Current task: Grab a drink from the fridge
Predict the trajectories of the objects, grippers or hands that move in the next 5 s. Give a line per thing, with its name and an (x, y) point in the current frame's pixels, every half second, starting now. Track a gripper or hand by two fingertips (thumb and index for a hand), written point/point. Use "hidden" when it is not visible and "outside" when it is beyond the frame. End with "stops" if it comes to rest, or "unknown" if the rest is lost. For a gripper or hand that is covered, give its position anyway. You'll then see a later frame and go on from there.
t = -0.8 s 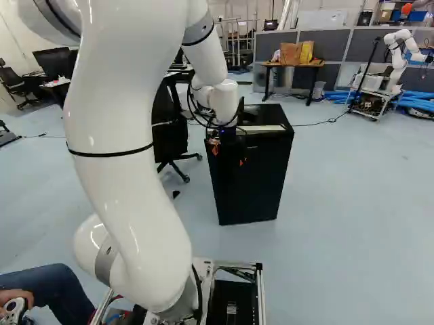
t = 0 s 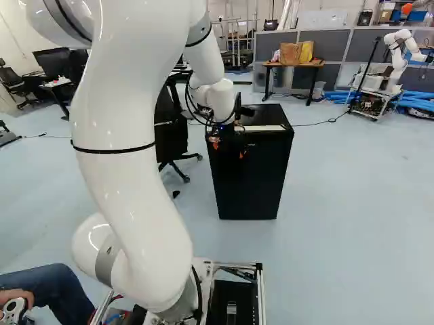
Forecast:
robot gripper: (216, 149)/(241, 158) (218, 146)/(243, 154) (219, 144)/(244, 152) (218, 145)/(244, 155) (220, 142)/(246, 150) (225, 133)/(250, 140) (229, 120)/(254, 125) (229, 112)/(254, 115) (227, 111)/(252, 112) stops

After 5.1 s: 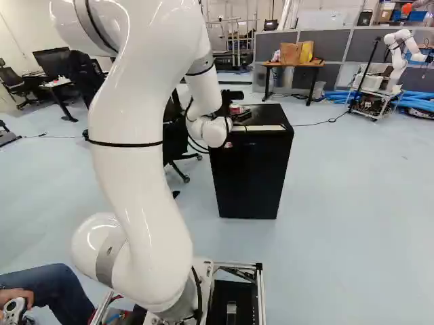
red drink can: (235, 114) (235, 114) (235, 114) (235, 114) (235, 110) (235, 106) (234, 105) (230, 107) (221, 112) (210, 123) (205, 132)
robot gripper: (226, 112)/(250, 112) (227, 112)/(251, 112) (227, 112)/(250, 112) (229, 112)/(243, 112) (229, 108)/(243, 108) (229, 104)/(243, 103) (228, 103)/(241, 103) (224, 105)/(237, 104) (214, 110)/(229, 109) (203, 121)/(219, 120) (197, 130)/(214, 130)
human hand: (3, 315)/(30, 309) (5, 314)/(30, 309) (4, 314)/(30, 309) (3, 315)/(30, 309) (3, 315)/(30, 309) (10, 314)/(31, 312) (19, 313)/(33, 318) outside outside outside outside

